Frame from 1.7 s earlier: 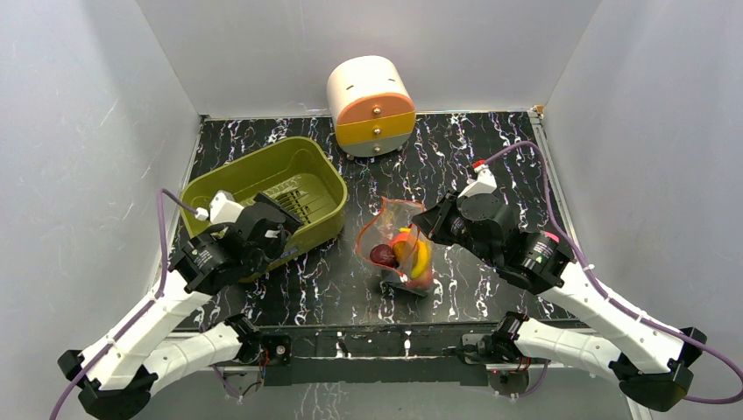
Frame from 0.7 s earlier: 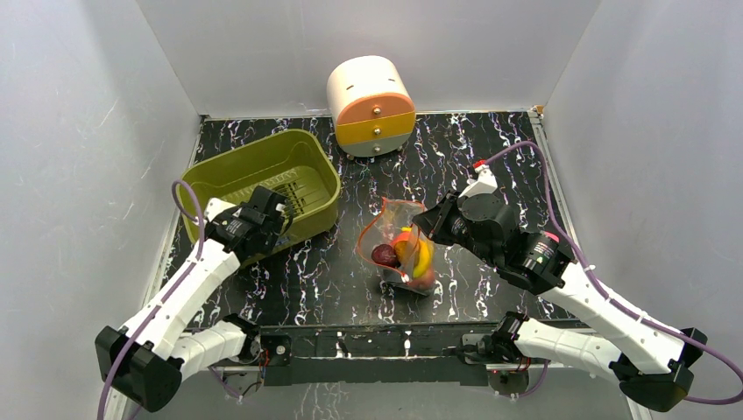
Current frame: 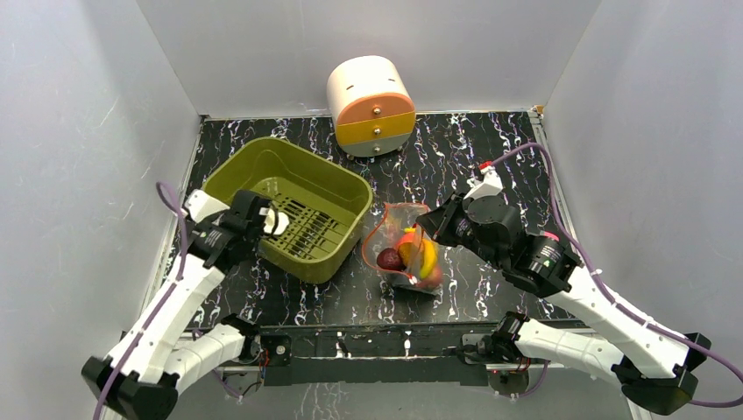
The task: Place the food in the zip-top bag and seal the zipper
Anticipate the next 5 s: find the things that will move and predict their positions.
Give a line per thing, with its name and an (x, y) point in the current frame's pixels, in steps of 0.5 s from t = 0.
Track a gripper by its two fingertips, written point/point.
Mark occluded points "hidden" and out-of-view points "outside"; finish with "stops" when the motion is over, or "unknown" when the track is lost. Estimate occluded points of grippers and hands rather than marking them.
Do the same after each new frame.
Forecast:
olive green plastic basket: (289, 210) (300, 214) (292, 203) (282, 196) (273, 195) stops
white toy mushroom: (275, 222) (281, 216) (279, 205) (274, 198) (267, 198) (264, 198) (264, 198) (263, 198) (265, 194) (279, 182) (308, 189)
left gripper: (267, 213)/(257, 230) (263, 217)/(252, 226) (251, 201)/(240, 206) (243, 186)/(230, 190) (238, 174)/(223, 180) (249, 176)/(235, 182) (268, 187)/(253, 193) (271, 191)/(256, 198) (269, 187)/(261, 194) (281, 177)/(274, 188) (309, 182)/(301, 194)

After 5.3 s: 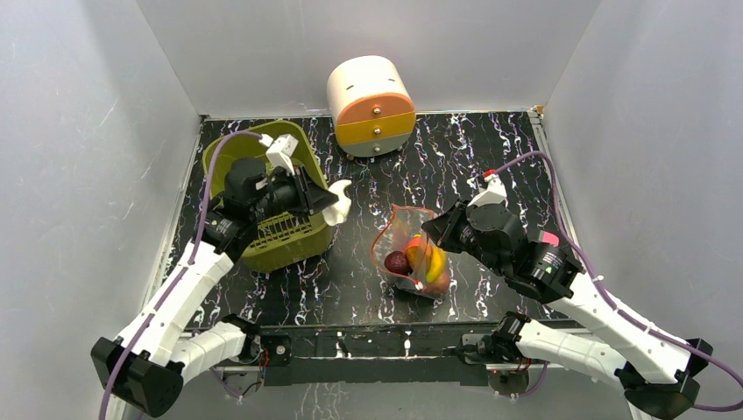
white toy mushroom: (337, 203) (379, 223) (395, 238) (396, 242) (391, 249) (377, 253) (370, 255) hidden hidden hidden hidden
clear zip-top bag with orange zipper: (412, 253) (411, 252) (410, 249) (407, 253) (405, 257) (393, 258) (388, 258) (388, 259) (382, 255) stops
yellow toy banana: (435, 262) (434, 261) (428, 260) (427, 268) (425, 267) (414, 265) (404, 265) (403, 265) (400, 253) (401, 251) (402, 248)
dark red round fruit: (397, 263) (395, 259) (394, 257) (391, 260) (388, 265) (378, 270) (369, 276) hidden hidden hidden hidden
pink toy peach: (437, 283) (433, 284) (426, 283) (423, 291) (428, 286) (421, 283) (412, 282) (410, 280) (415, 271) stops
red-orange round fruit: (418, 251) (417, 251) (414, 249) (412, 258) (409, 261) (399, 257) (389, 253) (387, 252) (387, 252) (388, 247) (389, 244)
left gripper: (338, 196)/(330, 207) (380, 217)/(374, 225) (398, 231)/(392, 239) (402, 235)/(394, 244) (393, 242)/(380, 256) (378, 253)/(373, 280) (384, 275)/(377, 291) (387, 278)/(383, 287) (390, 268)/(386, 275) (390, 262)/(387, 268) (392, 255)/(388, 265)
right gripper: (421, 224)/(424, 230) (420, 222)/(423, 227) (421, 220)/(424, 226) (415, 224)/(417, 230) (409, 227)/(412, 233) (396, 227)/(399, 233) (388, 229)/(390, 234) (385, 227)/(388, 233) (420, 231)/(409, 245) (417, 246)/(411, 267) (415, 251)/(410, 273)

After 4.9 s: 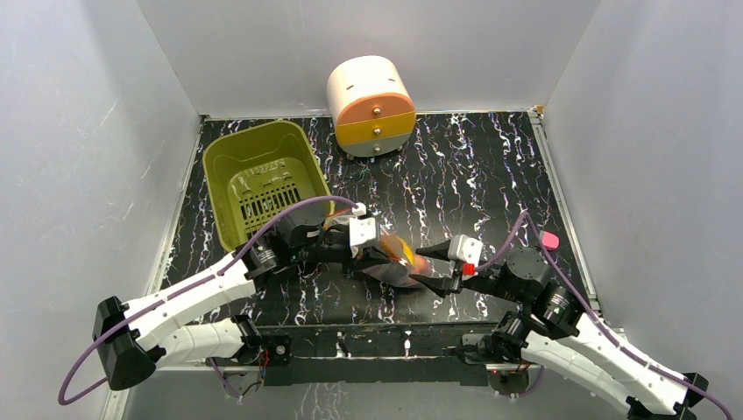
clear zip-top bag with orange zipper: (382, 253) (384, 252) (386, 252) (387, 254) (388, 255) (389, 255) (391, 257) (394, 261) (397, 265) stops
yellow toy banana: (402, 248) (404, 248) (405, 247) (408, 248) (408, 249) (409, 249) (411, 252) (414, 256) (417, 261) stops
pink toy peach: (417, 267) (420, 271) (423, 274) (423, 275) (424, 275) (425, 275) (427, 279) (431, 284) stops
red-orange round fruit: (389, 245) (390, 243) (392, 243) (394, 244) (395, 245) (396, 246) (397, 248) (398, 252) (400, 255) stops
black round fruit: (396, 274) (399, 272) (402, 272) (403, 274) (403, 274) (404, 275) (405, 277) (408, 281) (410, 284) (413, 283) (417, 279)
right gripper: (416, 251)/(410, 276) (414, 253)/(410, 266) (412, 255)/(411, 259) (409, 258)/(408, 262) (409, 258)/(408, 262) (410, 258)/(409, 262) (409, 257)/(407, 263) (407, 255)/(404, 265) (405, 253)/(401, 267) (406, 252)/(404, 265) (410, 251)/(409, 260)

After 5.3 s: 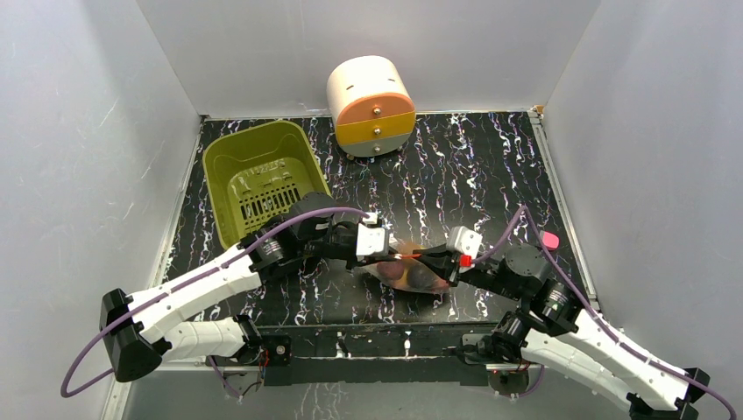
white toy mushroom: (370, 268) (372, 270) (372, 274) (371, 271) (372, 271) (374, 274) (375, 277) (379, 279) (389, 276) (401, 280) (396, 283)
clear zip-top bag with orange zipper: (399, 265) (400, 261) (399, 271) (402, 283) (405, 282) (407, 282) (409, 281) (413, 278) (421, 272) (427, 270) (424, 275)
yellow toy banana: (419, 259) (420, 249) (420, 257) (420, 276) (425, 275) (426, 275) (427, 273) (431, 269) (440, 261) (448, 260) (444, 266)
dark red round fruit: (391, 268) (395, 267) (393, 272) (388, 277) (391, 276) (394, 277) (398, 278) (404, 277) (415, 272) (427, 271) (422, 276)
pink toy peach: (437, 282) (440, 265) (438, 276) (434, 306) (438, 302) (440, 300) (443, 296) (448, 290) (458, 280) (468, 277) (464, 285)
red-orange round fruit: (403, 261) (404, 271) (400, 283) (392, 291) (393, 291) (394, 292) (396, 294) (401, 294) (412, 290) (424, 292) (419, 296)
black round fruit: (420, 276) (425, 267) (419, 278) (410, 297) (414, 295) (418, 295) (423, 293) (430, 290) (441, 282) (454, 279) (448, 287)
left gripper: (398, 253)/(396, 259) (394, 251)/(392, 256) (388, 253)/(386, 257) (386, 256)/(384, 261) (391, 255)/(389, 260) (394, 254)/(392, 258) (393, 251)/(392, 256) (390, 249)/(389, 254) (382, 248)/(381, 253) (372, 250)/(371, 255) (367, 257)/(365, 262)
right gripper: (413, 251)/(413, 256) (428, 236)/(427, 241) (436, 223)/(436, 228) (434, 223)/(430, 235) (416, 233)/(405, 256) (413, 241)/(405, 259) (417, 246)/(414, 256) (424, 246)/(423, 251) (437, 237)/(436, 242) (449, 231)/(447, 236) (443, 240)/(441, 245)

